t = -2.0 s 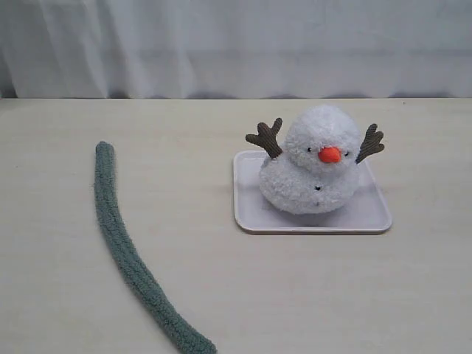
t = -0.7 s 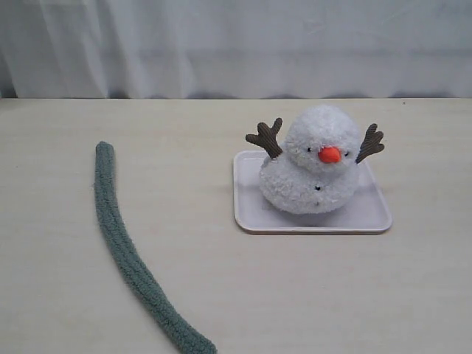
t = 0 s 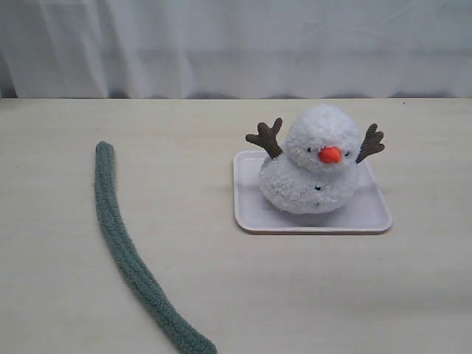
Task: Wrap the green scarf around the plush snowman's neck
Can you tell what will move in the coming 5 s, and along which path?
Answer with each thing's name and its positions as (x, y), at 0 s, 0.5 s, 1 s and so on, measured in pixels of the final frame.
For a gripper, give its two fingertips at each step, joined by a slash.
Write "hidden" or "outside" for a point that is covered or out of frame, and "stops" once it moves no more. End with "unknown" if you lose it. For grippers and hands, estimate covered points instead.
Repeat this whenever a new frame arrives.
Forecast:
green scarf: (134, 260) (134, 260) (134, 260) (134, 260) (134, 260) (139, 246) (145, 230) (151, 195) (194, 131) (277, 110) (324, 105)
robot's right gripper: outside (319, 125)/(361, 102) (164, 259)/(204, 213) (153, 319)/(188, 266) (157, 334)/(191, 282) (160, 328)/(186, 290) (172, 300)/(174, 297) (159, 197)/(160, 193) outside (313, 18)/(314, 11) outside

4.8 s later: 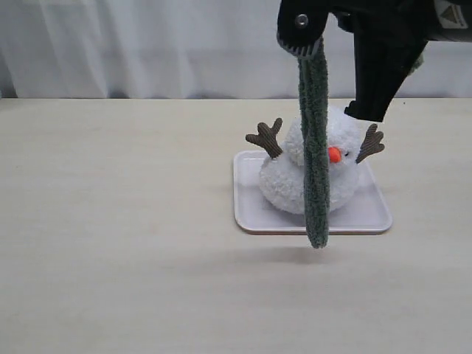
green scarf: (328, 107) (319, 103) (313, 103) (306, 109) (302, 112) (304, 129) (307, 143) (310, 148) (313, 152) (316, 156) (318, 160)
robot's right gripper: (332, 3)/outside outside (346, 4)/outside (338, 16)/(340, 12) (317, 19)/(319, 15) (356, 64)/(358, 62) (369, 110)/(371, 109) (355, 114)/(358, 113) (362, 148)/(365, 146) (363, 162)/(366, 160) (362, 189)/(364, 188)

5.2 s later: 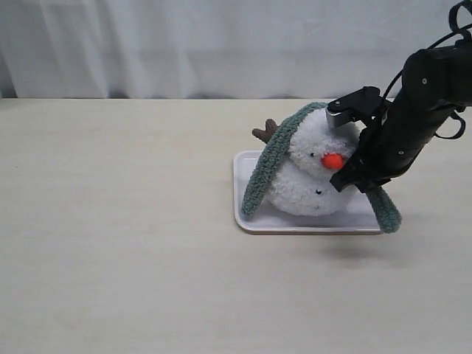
robot's right gripper: (360, 187)/(363, 186) (348, 192)/(379, 176) (358, 140)/(393, 123) (279, 103)/(281, 101) (236, 191)/(264, 175) (226, 232)/(253, 216) (252, 216)/(245, 181) (252, 211)/(234, 181) (265, 212)/(244, 186) (256, 195)/(254, 192) (250, 173)/(248, 171)

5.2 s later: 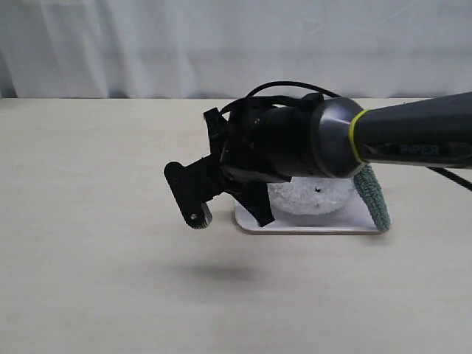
green scarf: (315, 156) (315, 151) (316, 147) (318, 145) (319, 147) (320, 150) (320, 154) (318, 158) (317, 159) (319, 160) (321, 161)
robot's right gripper: (233, 175)/(232, 172) (250, 177)/(249, 175) (240, 124)/(240, 121) (255, 133)/(255, 130) (264, 126)/(264, 123) (272, 162)/(271, 159) (266, 177)/(265, 174) (249, 184)/(248, 181) (252, 193)/(251, 190) (271, 189)/(270, 183) (264, 204)/(266, 163)

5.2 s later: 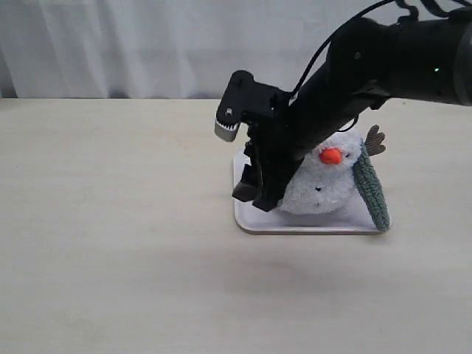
green scarf: (322, 161) (324, 161) (324, 161) (324, 161) (325, 165) (326, 167) stops
robot's right gripper: (239, 197)/(250, 158) (240, 104)/(270, 77) (292, 108)/(294, 107) (287, 106)/(290, 105) (281, 125)/(283, 124) (291, 143)/(294, 142) (285, 137)/(287, 136) (285, 98)/(287, 97) (269, 150)/(271, 148) (279, 177)/(281, 176) (265, 135)/(267, 133)

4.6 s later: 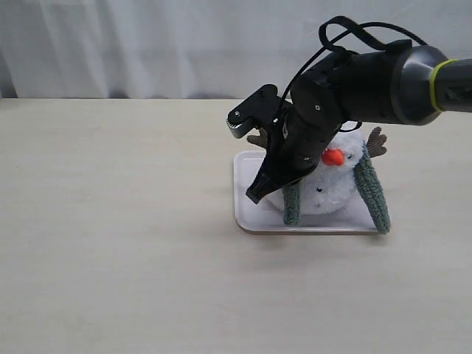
green scarf: (328, 169) (328, 169) (328, 169) (328, 169) (328, 169) (328, 169) (328, 169) (328, 169) (328, 169) (324, 169) (316, 167)
robot's right gripper: (279, 179)/(281, 177) (266, 111)/(269, 110) (327, 102)/(330, 101) (323, 117)/(326, 116) (327, 80)/(330, 80) (328, 113)/(330, 112) (344, 79)/(347, 78) (355, 133)/(373, 126) (367, 201)/(400, 184) (355, 207)/(372, 199) (337, 187)/(340, 187)

